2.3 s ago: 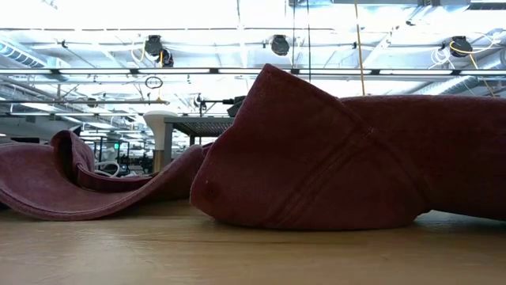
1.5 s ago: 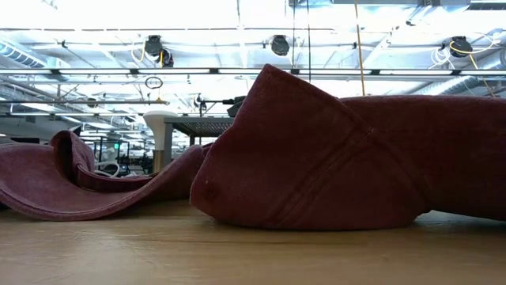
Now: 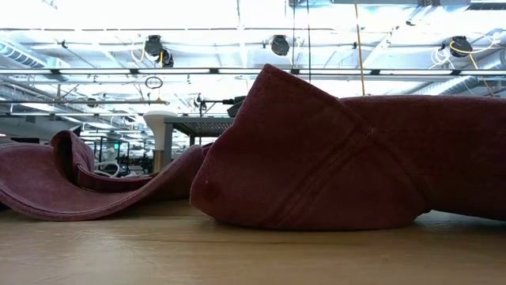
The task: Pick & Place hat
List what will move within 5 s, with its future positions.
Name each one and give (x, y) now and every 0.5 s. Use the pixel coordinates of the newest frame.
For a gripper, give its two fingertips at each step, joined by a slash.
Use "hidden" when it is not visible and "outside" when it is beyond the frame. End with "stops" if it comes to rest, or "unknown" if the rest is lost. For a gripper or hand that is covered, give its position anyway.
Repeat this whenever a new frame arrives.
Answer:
dark gray baseball cap: hidden hidden hidden hidden hidden (259, 3) (253, 8) (260, 19) (278, 31) (280, 50) (278, 73)
robot's left gripper: outside outside outside outside outside outside outside outside outside (282, 16)/(282, 15) (279, 45)/(278, 44)

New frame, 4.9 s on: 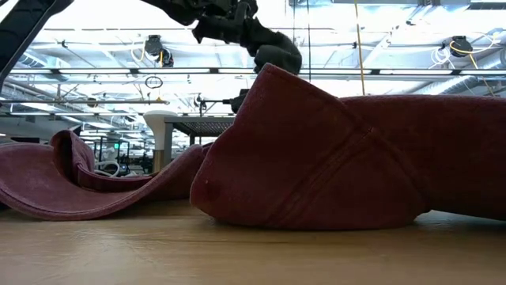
dark gray baseball cap: (279, 70) (273, 85) (265, 97) (257, 100) (255, 101) (255, 101) (255, 101) (255, 101) (255, 101) (256, 101) (260, 101)
robot's left gripper: (281, 40)/(280, 39) (266, 69)/(266, 67) (253, 85)/(253, 84) (245, 94)/(246, 92) (246, 95)/(252, 87) (230, 96)/(244, 86) (208, 106)/(224, 99) (200, 110)/(211, 108) (215, 113)/(218, 113) (231, 112)/(232, 111) (236, 110)/(237, 110)
robot's right gripper: outside outside outside outside outside outside outside/(318, 7) outside/(318, 7) outside/(315, 4) stops

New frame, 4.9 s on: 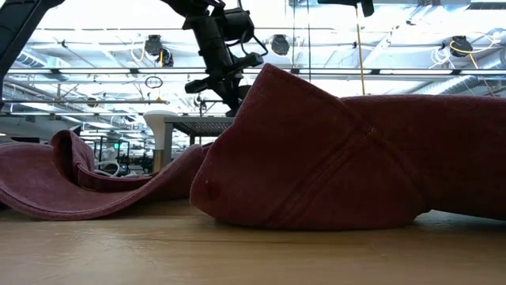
robot's left gripper: (235, 111)/(235, 111) (240, 107)/(240, 107) (224, 104)/(232, 100) (192, 81)/(205, 73) (146, 45)/(154, 32) (124, 8)/outside outside outside outside outside outside

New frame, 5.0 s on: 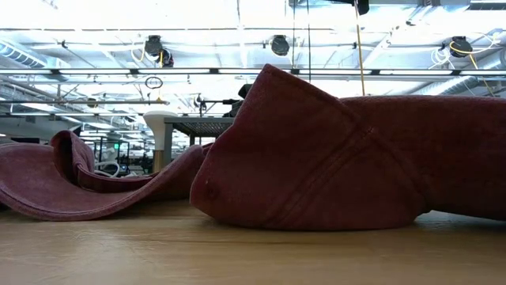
dark gray baseball cap: hidden hidden hidden hidden hidden (9, 127) (24, 88) (77, 37) (156, 12) (190, 4) hidden
robot's left gripper: outside outside outside outside outside outside outside (77, 8)/(77, 8) outside outside outside
robot's right gripper: outside outside outside/(312, 1) outside/(312, 1) outside/(312, 1) outside outside outside outside outside outside

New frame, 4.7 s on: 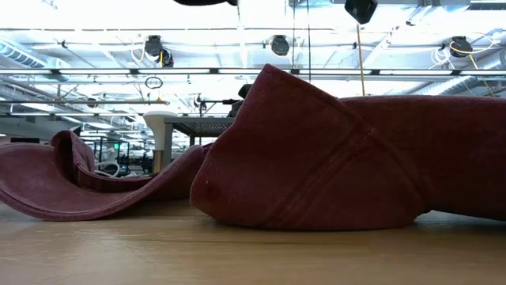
dark gray baseball cap: (204, 0) hidden hidden hidden hidden hidden hidden hidden hidden (419, 0) (402, 1)

